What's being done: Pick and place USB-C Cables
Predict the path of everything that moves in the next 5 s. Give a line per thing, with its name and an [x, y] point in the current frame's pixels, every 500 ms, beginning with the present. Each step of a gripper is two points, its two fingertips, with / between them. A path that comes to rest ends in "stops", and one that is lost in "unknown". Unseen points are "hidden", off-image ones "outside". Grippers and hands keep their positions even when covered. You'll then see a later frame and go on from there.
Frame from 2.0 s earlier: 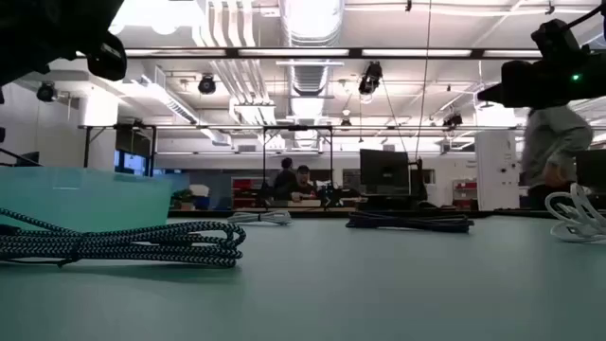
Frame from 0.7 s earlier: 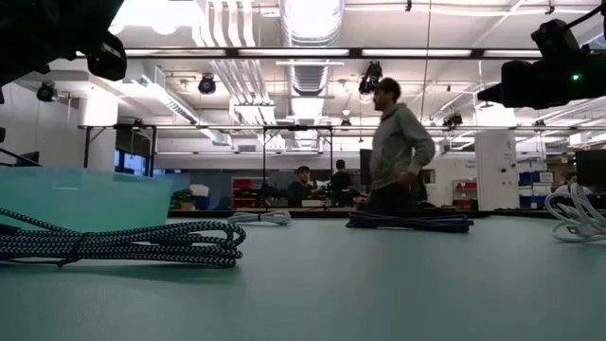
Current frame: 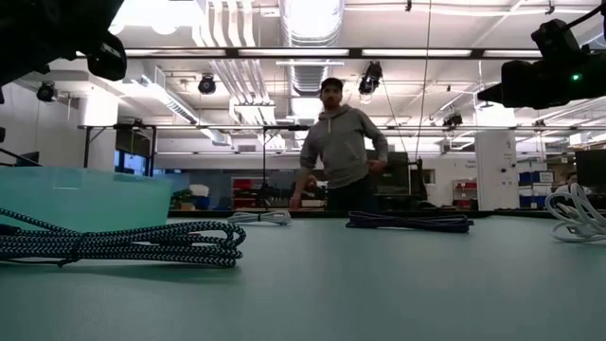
robot's left gripper: [125, 7]/[125, 7] [125, 7]/[125, 7] [125, 7]/[125, 7] [126, 3]/[126, 3] [157, 25]/[157, 25] [179, 29]/[179, 29] stops
robot's right gripper: [477, 102]/[479, 101] [477, 102]/[479, 101] [473, 99]/[475, 100] [470, 95]/[472, 98] [463, 63]/[463, 67] [442, 60]/[443, 63] [422, 71]/[424, 74] [436, 86]/[435, 89] [501, 119]/[498, 123] outside outside

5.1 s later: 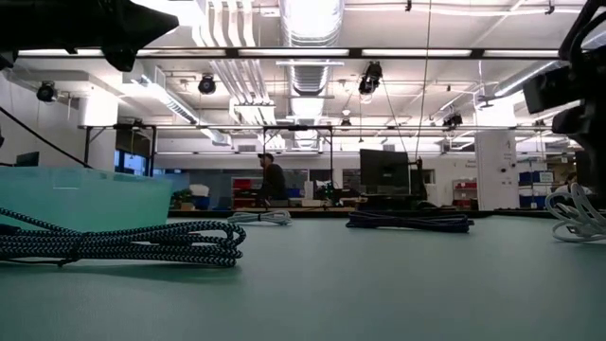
white coiled cable: [580, 215] [580, 215] [575, 215] [560, 208] [402, 111] [325, 71] [275, 53] [264, 38] stops
robot's left gripper: [180, 27]/[180, 27] [180, 28]/[180, 28] [182, 30]/[182, 30] [182, 30]/[182, 30] [187, 27]/[187, 27] [202, 26]/[202, 26] [217, 35]/[216, 33] [252, 45]/[248, 31] [263, 53]/[260, 40] [262, 52]/[261, 46] [262, 52]/[261, 51]
robot's right gripper: outside outside outside [592, 226]/[589, 225] [389, 115]/[389, 115] [308, 70]/[308, 72] [268, 53]/[268, 54] [259, 37]/[259, 40] [259, 39]/[260, 41] [259, 39]/[260, 41] [257, 35]/[260, 47]

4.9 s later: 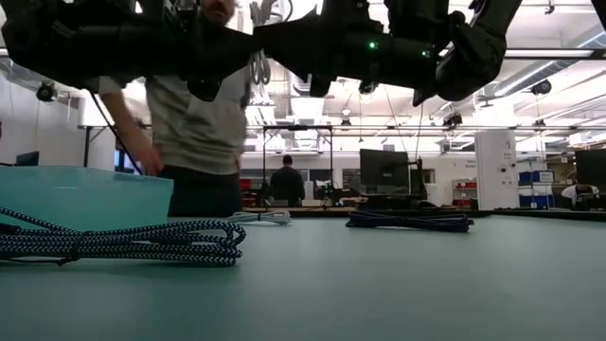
white coiled cable: [263, 36] [262, 44] [252, 63] [241, 83] [181, 104] [98, 115] [79, 126] [84, 141] [81, 163] hidden hidden
robot's left gripper: [262, 52]/[261, 48] [261, 53]/[261, 52] [260, 53]/[260, 52] [256, 73]/[256, 71] [169, 113]/[169, 112] [90, 115]/[91, 114] [76, 126]/[77, 126] [83, 140]/[83, 140] [78, 165]/[78, 165] [79, 181]/[80, 181] [84, 181]/[86, 182]
robot's right gripper: [258, 36]/[260, 45] [260, 30]/[264, 47] [290, 24]/[291, 43] [331, 48]/[328, 59] [340, 73]/[336, 79] [344, 85]/[341, 90] stops

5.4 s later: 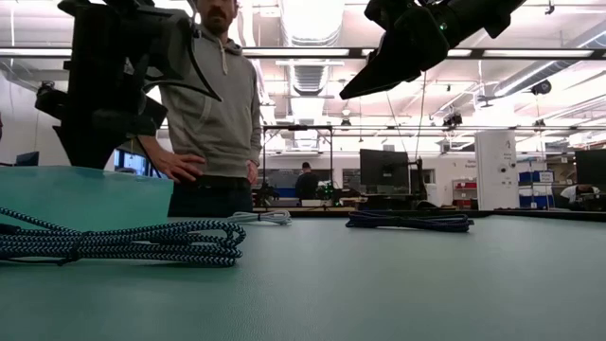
dark navy bundled cable: [409, 222] [409, 222] [409, 222] [409, 222] [409, 222] [409, 222] [409, 222] [407, 220] [399, 210] [362, 180] [329, 129]
robot's left gripper: [87, 181]/[90, 182] [88, 181]/[94, 183] [121, 151]/[125, 151] [216, 89]/[216, 85] [232, 77]/[231, 74] [233, 75]/[233, 71] [233, 75]/[233, 71] [238, 67]/[238, 62] [242, 61]/[243, 56] stops
robot's right gripper: [347, 89]/[343, 93] [347, 89]/[343, 93] [346, 86]/[344, 94] [357, 103]/[360, 116] [393, 180]/[401, 182] [400, 204]/[409, 202] [404, 233]/[413, 227] [405, 233]/[409, 230] [402, 223]/[402, 223] [359, 178]/[359, 178] [323, 135]/[323, 135]

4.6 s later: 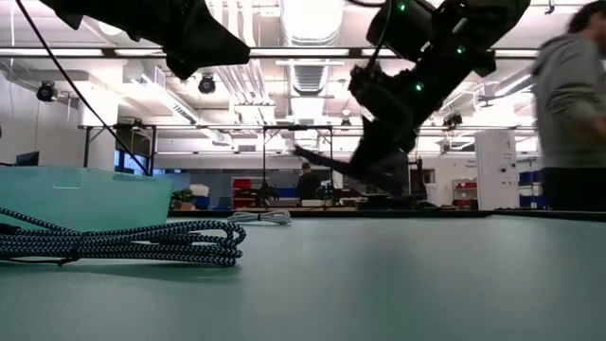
dark navy bundled cable: [349, 170] [324, 118] [315, 57] [315, 44] [315, 43] [315, 38] [316, 34] [317, 33] [316, 35] [294, 48] [222, 72]
robot's left gripper: [244, 58]/[244, 52] [244, 56]/[245, 51] [254, 44]/[255, 38] [284, 31]/[285, 23] [291, 26]/[291, 17] [295, 23]/[296, 4] [311, 16]/outside [315, 13]/[316, 7] [316, 11]/[316, 9] [306, 27]/[306, 25] [250, 79]/[251, 78]
robot's right gripper: [348, 169]/[348, 169] [317, 122]/[317, 122] [312, 57]/[312, 57] [312, 40]/[312, 40] [312, 40]/[312, 40] [312, 32]/[312, 32] [312, 31]/[312, 31] [312, 30]/[312, 30] [312, 29]/[312, 33] [323, 24]/[321, 42] [362, 41]/[359, 55]

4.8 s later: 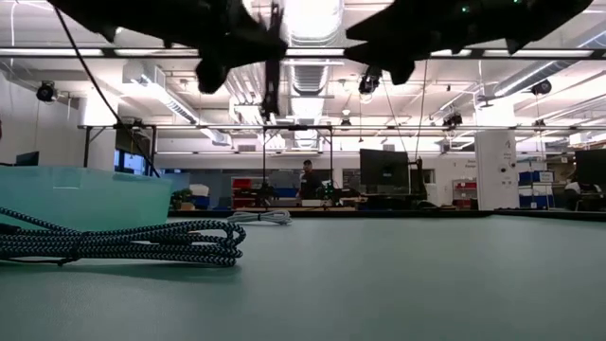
dark navy bundled cable: [273, 61] [147, 89] [68, 87] [83, 118] [79, 142] [77, 162] [80, 168] hidden hidden hidden hidden
robot's left gripper: [279, 52]/[280, 50] [165, 91]/[166, 91] [95, 103]/[96, 102] [105, 134]/[106, 134] [106, 153]/[107, 153] [105, 173]/[106, 173] [100, 181]/[101, 181] [102, 187]/[104, 187] [101, 203]/[102, 203] [98, 210]/[100, 210] [101, 208]/[107, 208]
robot's right gripper: [347, 35]/[345, 51] [372, 36]/[368, 47] [376, 45]/[372, 53] [378, 50]/[375, 57] stops

